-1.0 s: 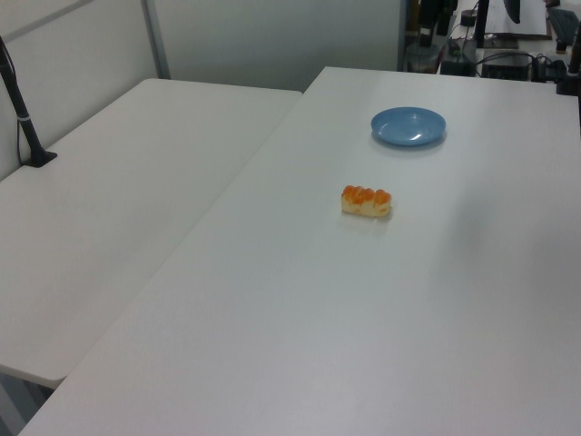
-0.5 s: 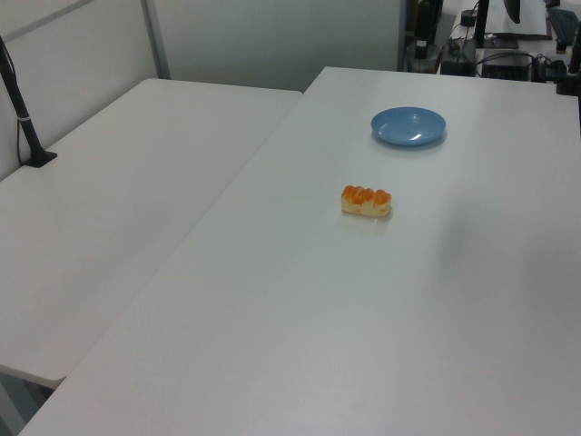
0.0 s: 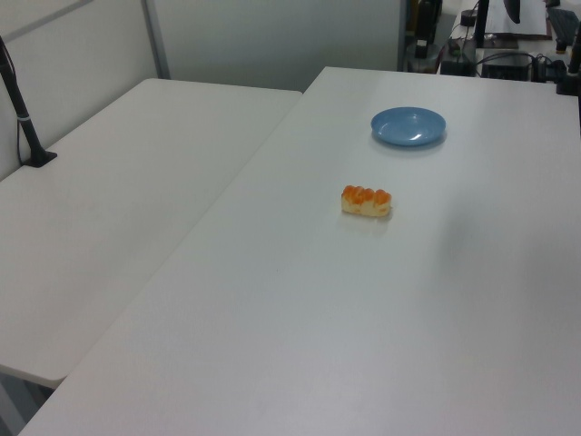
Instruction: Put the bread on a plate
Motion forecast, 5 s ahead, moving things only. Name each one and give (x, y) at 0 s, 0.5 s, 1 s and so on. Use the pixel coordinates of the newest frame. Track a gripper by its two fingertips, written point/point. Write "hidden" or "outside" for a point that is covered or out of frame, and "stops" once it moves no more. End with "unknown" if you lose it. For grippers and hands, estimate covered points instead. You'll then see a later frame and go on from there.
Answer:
orange-topped bread loaf: (366, 201) (366, 201) (366, 201) (366, 201) (366, 201) (366, 201) (366, 201) (366, 201) (366, 201) (365, 186) (374, 126)
gripper: (427, 45)/(420, 59) (426, 46)/(419, 61) (427, 50)/(420, 64) (401, 91)/(391, 107) (391, 121)/(378, 138) (382, 163)/(373, 184) (379, 180)/(369, 201) (378, 190)/(369, 212) (380, 193)/(371, 215) (373, 196)/(368, 205) (386, 130)/(379, 137)

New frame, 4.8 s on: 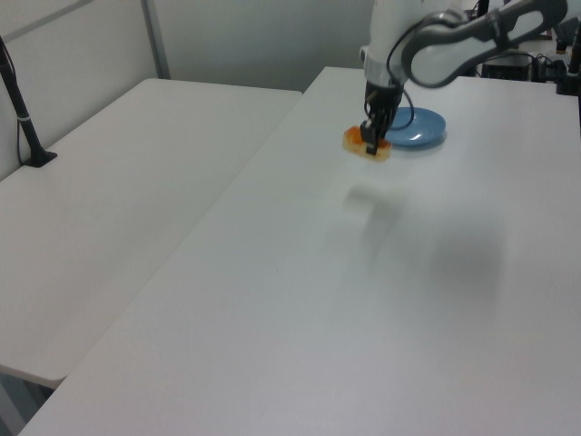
orange-topped bread loaf: (367, 144) (390, 86) (391, 69) (395, 93) (397, 111) (398, 119) (403, 127) stops
gripper: (377, 151)/(370, 158) (402, 89)/(395, 96) (402, 73)/(395, 78) (406, 95)/(399, 100) (403, 116)/(397, 120) (409, 119)/(399, 126) (417, 110)/(397, 123) (432, 59)/(410, 72) (440, 14)/(421, 26) (445, 27)/(433, 39) (437, 32)/(430, 44)

